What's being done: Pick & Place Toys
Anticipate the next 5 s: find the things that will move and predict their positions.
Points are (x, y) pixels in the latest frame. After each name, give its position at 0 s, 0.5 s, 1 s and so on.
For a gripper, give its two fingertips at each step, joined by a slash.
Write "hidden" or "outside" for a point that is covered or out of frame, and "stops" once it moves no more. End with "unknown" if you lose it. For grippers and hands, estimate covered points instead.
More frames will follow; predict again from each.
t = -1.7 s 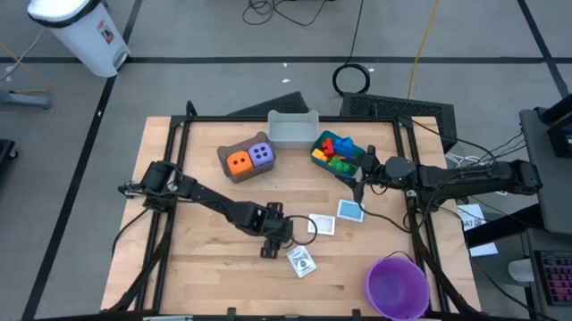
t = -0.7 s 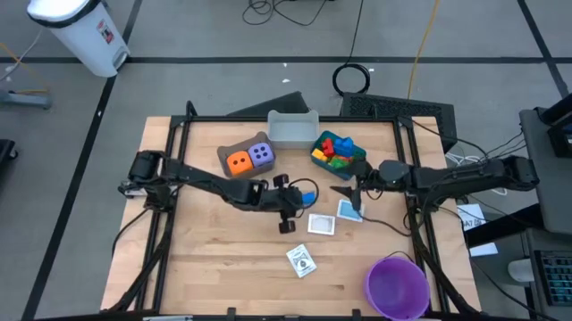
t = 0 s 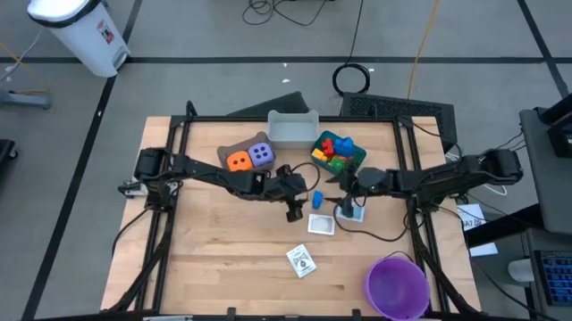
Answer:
blue toy block: (317, 200) (318, 198) (318, 198) (316, 200) (314, 203) (312, 203) (310, 198) (318, 185) (337, 167) (351, 156) (352, 158)
robot's left gripper: (305, 187)/(309, 199) (305, 191)/(309, 204) (304, 195)/(308, 207) (304, 195)/(308, 207) (304, 195)/(308, 207) (304, 195)/(308, 207) (304, 195)/(308, 207) (310, 199)/(312, 211) (310, 193)/(313, 206) stops
robot's right gripper: (323, 197)/(325, 181) (317, 205)/(318, 190) (316, 205)/(317, 188) (317, 209)/(318, 195) (318, 205)/(318, 199) (318, 203)/(318, 202) (316, 202)/(316, 202) (324, 185)/(324, 185) (344, 161)/(344, 161) (358, 162)/(358, 162) (354, 164)/(354, 164)

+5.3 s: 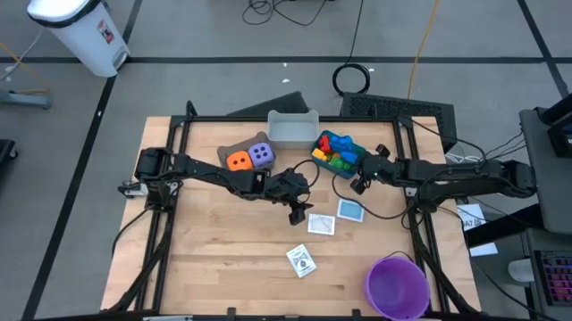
robot's right gripper: (354, 163)/(354, 163) (352, 164)/(356, 158) (349, 167)/(357, 156) (340, 197)/(342, 182) (350, 216)/(351, 199) (352, 222)/(353, 205) (354, 226)/(354, 208) (351, 221)/(352, 203) stops

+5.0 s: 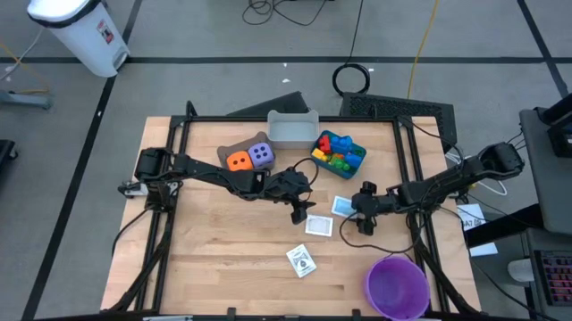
blue card deck: (344, 207) (337, 199) (328, 183) (322, 179) (307, 144) (303, 127) (301, 127) (299, 128) stops
robot's left gripper: (313, 190)/(316, 203) (318, 184)/(323, 195) (319, 176)/(325, 186) (320, 176)/(322, 179) (297, 131)/(299, 135) (298, 123)/(301, 124) (298, 123)/(301, 124) (298, 120)/(308, 124) (308, 137)/(314, 147) (312, 185)/(312, 201) (319, 218)/(315, 237)
robot's right gripper: (350, 216)/(352, 201) (339, 207)/(341, 190) (328, 192)/(332, 173) (327, 192)/(333, 173) (326, 189)/(333, 171) (326, 189)/(333, 170) (326, 189)/(333, 170) (326, 189)/(333, 170) (326, 192)/(332, 173) (325, 206)/(327, 186) (326, 206)/(328, 186)

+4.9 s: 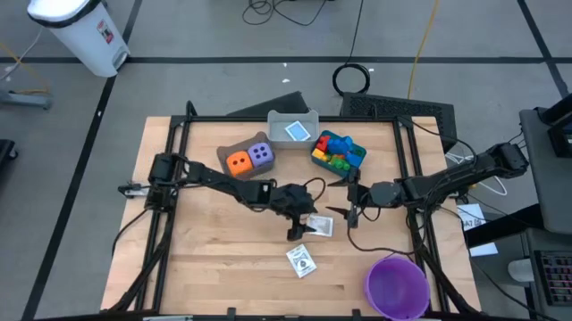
grey card deck: (319, 226) (319, 226) (311, 216) (299, 217) (298, 217) (298, 217) (300, 213) (303, 209) (305, 206) stops
robot's left gripper: (317, 214)/(315, 232) (319, 212)/(317, 232) (301, 202)/(301, 220) (304, 204)/(303, 224) (296, 204)/(293, 224) (296, 207)/(293, 226) (299, 205)/(297, 224) (301, 197)/(301, 216) stops
robot's right gripper: (326, 206)/(328, 186) (326, 206)/(328, 186) (327, 206)/(329, 186) (327, 206)/(329, 186) (327, 206)/(329, 186) (327, 206)/(329, 187) (327, 207)/(329, 187) (320, 210)/(323, 191) (308, 217)/(310, 198) (305, 214)/(307, 195) (309, 207)/(311, 189)

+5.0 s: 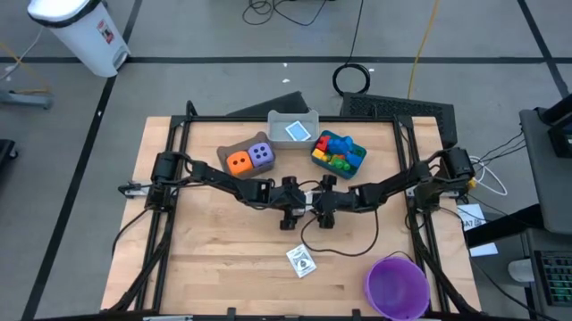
grey card deck: (305, 202) (306, 199) (305, 200) (304, 200) (304, 200) (306, 201) (308, 202) (309, 203) (311, 205) (316, 202) (323, 196)
robot's left gripper: (303, 200)/(301, 219) (302, 201)/(300, 220) (301, 197)/(302, 216) (294, 184)/(296, 203) (296, 185)/(300, 202) (303, 196)/(306, 213) (309, 196)/(312, 213) (316, 200)/(317, 216) (317, 202)/(318, 214) (319, 200)/(319, 211) (312, 188)/(312, 199)
robot's right gripper: (309, 207)/(311, 189) (309, 201)/(312, 183) (310, 202)/(315, 183) (315, 206)/(318, 188) (314, 206)/(316, 188) (312, 205)/(314, 187) (312, 204)/(314, 186) (311, 206)/(313, 188) (309, 212)/(309, 195) (311, 206)/(311, 202) (323, 198)/(323, 193)

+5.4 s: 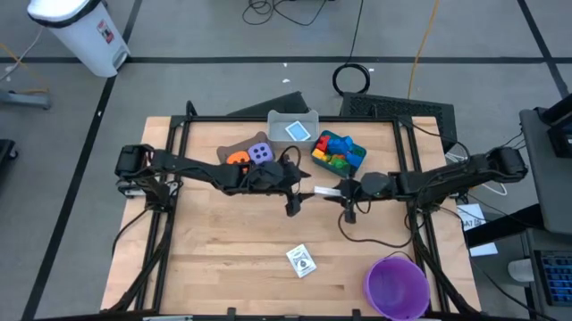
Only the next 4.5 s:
grey card deck: (328, 192) (327, 193) (321, 182) (302, 135) (291, 128) (282, 130) stops
white card box with spade emblem: (301, 261) (301, 261) (301, 261) (301, 261) (301, 261) (301, 261) (301, 261) (301, 261) (301, 263) (310, 225)
robot's left gripper: (311, 176)/(315, 194) (320, 184)/(322, 199) (316, 182)/(317, 187) (300, 135)/(301, 139) (292, 124)/(293, 126) (286, 121)/(293, 129) (295, 122)/(302, 137) (303, 208)/(297, 227) (308, 253)/(300, 270) (302, 204)/(306, 221)
robot's right gripper: (324, 196)/(324, 192) (322, 198)/(322, 195) (323, 192)/(324, 184) (330, 189)/(331, 179) stops

